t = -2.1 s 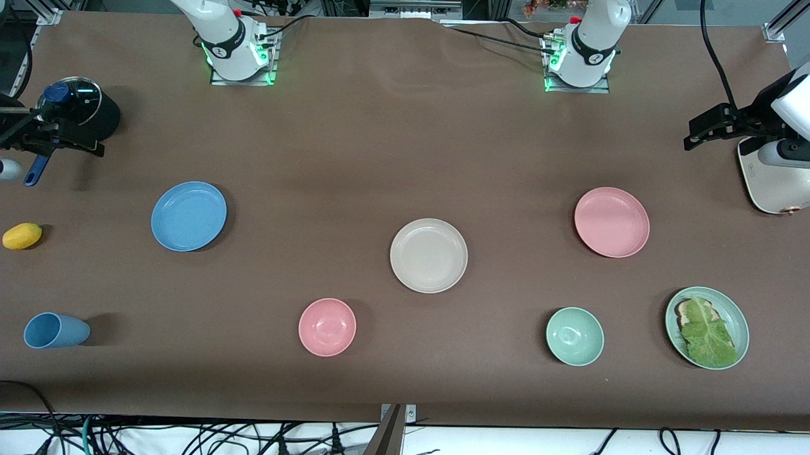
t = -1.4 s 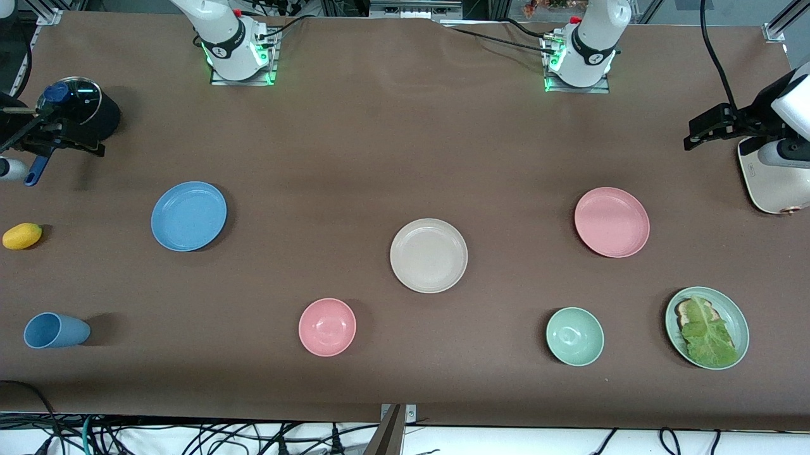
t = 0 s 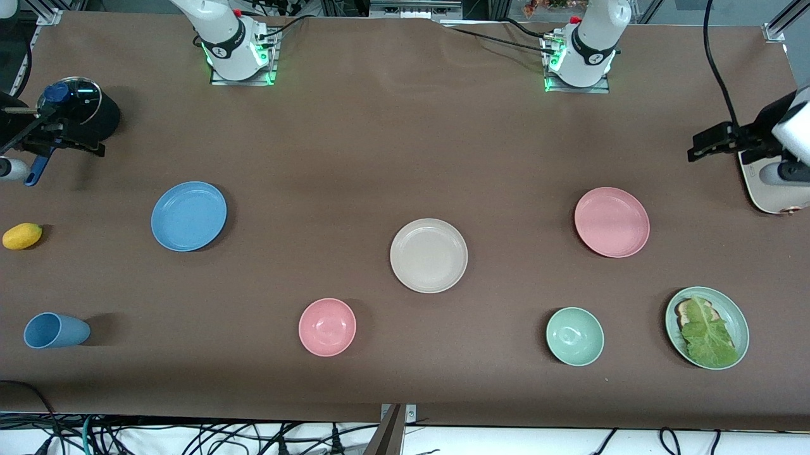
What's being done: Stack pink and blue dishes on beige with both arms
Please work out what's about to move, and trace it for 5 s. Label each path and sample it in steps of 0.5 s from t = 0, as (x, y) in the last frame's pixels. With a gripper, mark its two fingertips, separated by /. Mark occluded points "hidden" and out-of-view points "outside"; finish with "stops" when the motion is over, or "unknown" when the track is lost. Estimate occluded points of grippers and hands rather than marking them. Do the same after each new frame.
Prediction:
robot's left gripper: (691, 155)/(740, 158) (651, 216)/(693, 217) (650, 238)/(685, 236) (655, 245)/(684, 249) (660, 246)/(686, 253) (657, 237)/(681, 245) (658, 226)/(679, 234) (648, 218)/(665, 222) (641, 218)/(658, 222) (638, 222)/(655, 225) (635, 224)/(650, 227)

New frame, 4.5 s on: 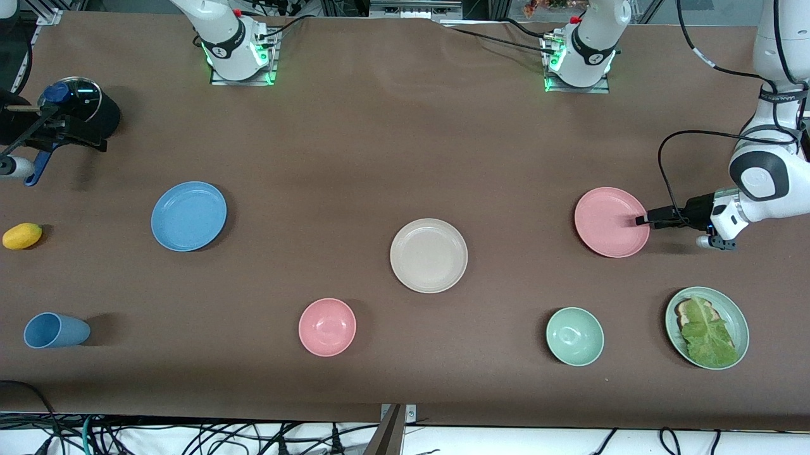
pink plate: (611, 222) (611, 222) (609, 224) (608, 228) (597, 233) (551, 235) (506, 240) (472, 243) (448, 245) (439, 249) (433, 252)
robot's left gripper: (638, 222)/(655, 225) (634, 225)/(649, 227) (638, 226)/(640, 227) (638, 228)/(639, 228) (633, 231)/(634, 231) (590, 227)/(592, 227) (545, 227)/(547, 226) (501, 225)/(503, 224) (476, 226)/(477, 226) (471, 231)/(472, 230) (461, 234)/(462, 233)

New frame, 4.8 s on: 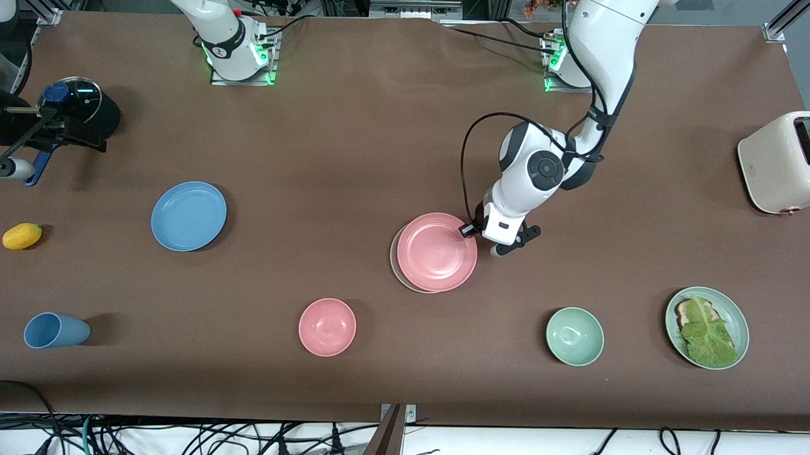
blue plate: (189, 216) (189, 216) (189, 216) (189, 216) (189, 216) (189, 216) (189, 217) (190, 217) (191, 218) (196, 221) (227, 222)
robot's left gripper: (468, 233)/(469, 233) (458, 234)/(460, 233) (453, 240)/(466, 233) (460, 247)/(481, 238) (512, 260)/(540, 259) (574, 263)/(603, 268) (612, 236)/(646, 241) (640, 216)/(683, 221) (667, 195)/(712, 199) (679, 172)/(728, 177) (678, 151)/(727, 157)
robot's right gripper: (53, 148)/(102, 148) (53, 148)/(102, 148) (53, 148)/(102, 148) (53, 148)/(102, 148) (58, 169)/(98, 175) (106, 197)/(135, 200) (132, 212)/(156, 213) (153, 215)/(168, 216) (160, 216)/(165, 217) (161, 218)/(163, 218) (184, 228)/(185, 227)

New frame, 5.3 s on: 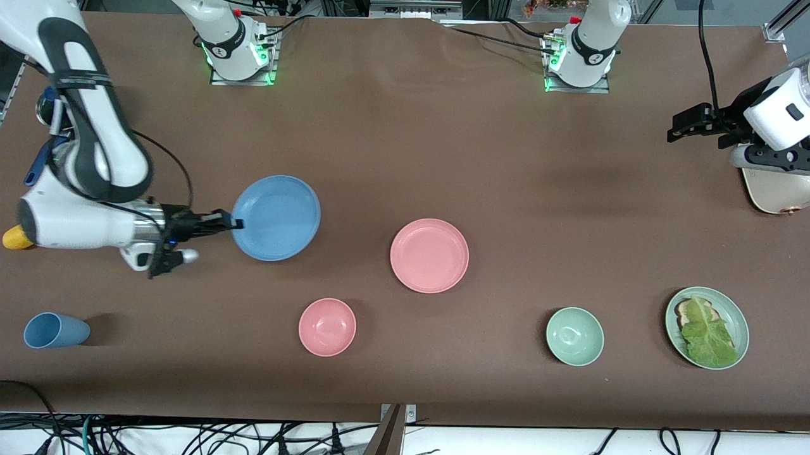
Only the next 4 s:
blue plate: (276, 217) (359, 235) (415, 250) (431, 258) stops
robot's left gripper: (670, 137)/(717, 143) (698, 143)/(747, 147) (699, 148)/(749, 152) stops
robot's right gripper: (237, 226)/(239, 225) (332, 240)/(334, 240) (387, 249)/(389, 249) (397, 254)/(399, 254) (389, 256)/(405, 256) (350, 255)/(380, 252) (221, 226)/(261, 223) (77, 181)/(124, 187) (51, 138)/(99, 143)

